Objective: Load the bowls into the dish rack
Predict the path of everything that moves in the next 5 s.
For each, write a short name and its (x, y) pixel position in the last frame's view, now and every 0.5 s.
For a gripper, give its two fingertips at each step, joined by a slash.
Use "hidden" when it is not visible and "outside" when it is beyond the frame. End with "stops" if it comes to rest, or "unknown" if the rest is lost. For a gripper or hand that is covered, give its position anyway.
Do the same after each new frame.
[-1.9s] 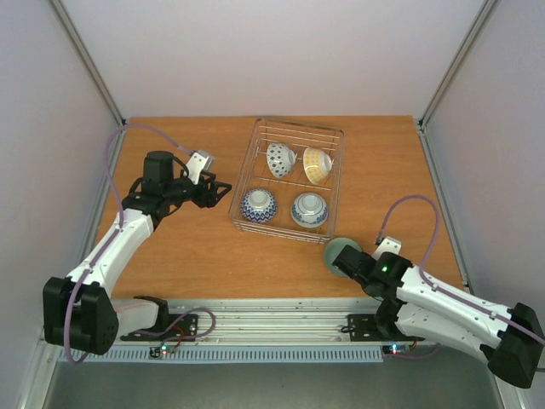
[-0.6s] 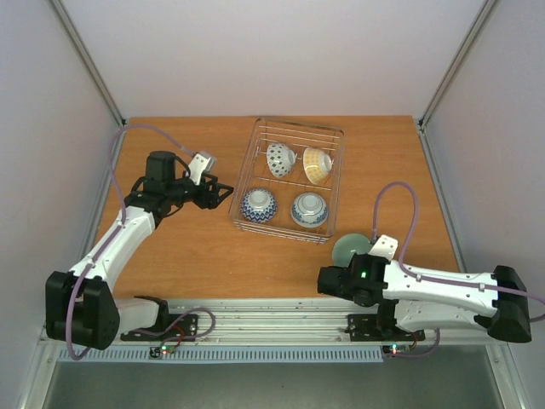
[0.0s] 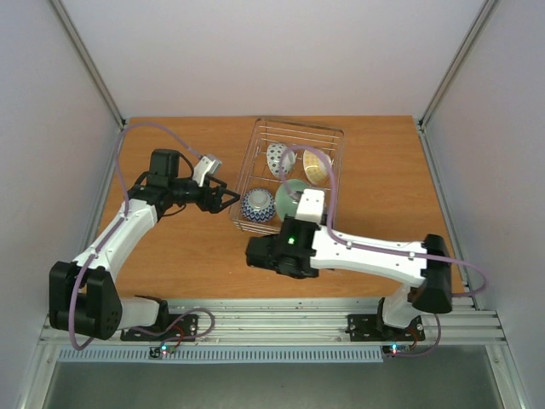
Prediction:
pale green bowl: (295, 200) (328, 182) (282, 203) (257, 207) (251, 200) (245, 202) (245, 207) (243, 206) (243, 207) (248, 204) (262, 195)
robot's left gripper: (227, 184)/(239, 197) (229, 185)/(240, 198) (229, 185)/(240, 198) (230, 186)/(241, 199) (233, 190)/(240, 198) (233, 192)/(233, 192) (237, 195)/(237, 196) (237, 195)/(238, 195) (236, 195)/(237, 196) (237, 195)/(237, 196) (234, 189)/(239, 198)
robot's right gripper: (309, 206)/(311, 206) (326, 178)/(327, 177) (292, 185)/(293, 184) (262, 188)/(263, 187) (256, 179)/(257, 178) (248, 181)/(252, 177) (245, 196)/(260, 175) (248, 221)/(261, 195) (247, 220)/(258, 197) (246, 217)/(253, 202) (251, 211)/(263, 194)

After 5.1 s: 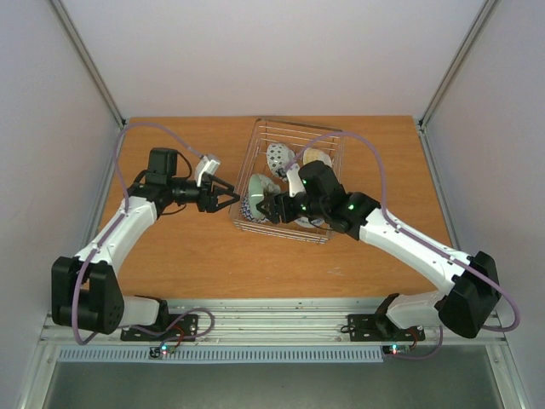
pale green bowl: (264, 194) hidden hidden hidden (283, 186) hidden hidden hidden (285, 190) (285, 190) hidden
robot's right gripper: (253, 205)/(268, 187) (266, 193)/(283, 176) (267, 187)/(282, 169) (270, 196)/(282, 177) (272, 197)/(281, 177) (273, 195)/(288, 170) (266, 179)/(271, 173) (247, 175)/(247, 175) (249, 184)/(249, 184) (258, 191)/(258, 191) (267, 188)/(267, 188)

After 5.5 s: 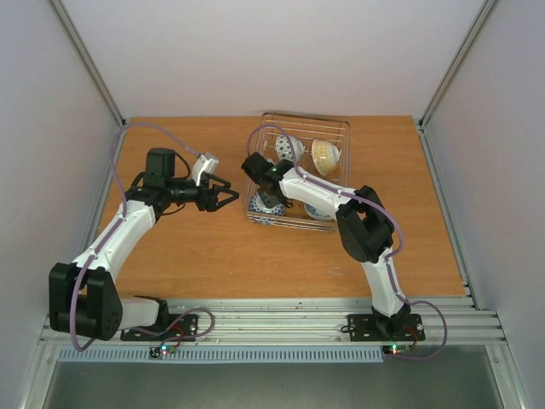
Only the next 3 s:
robot's right gripper: (271, 186)/(271, 186) (285, 178)/(285, 178) (309, 184)/(309, 184) (316, 178)/(316, 178) (317, 184)/(317, 184) (316, 197)/(316, 197) (311, 203)/(326, 194)

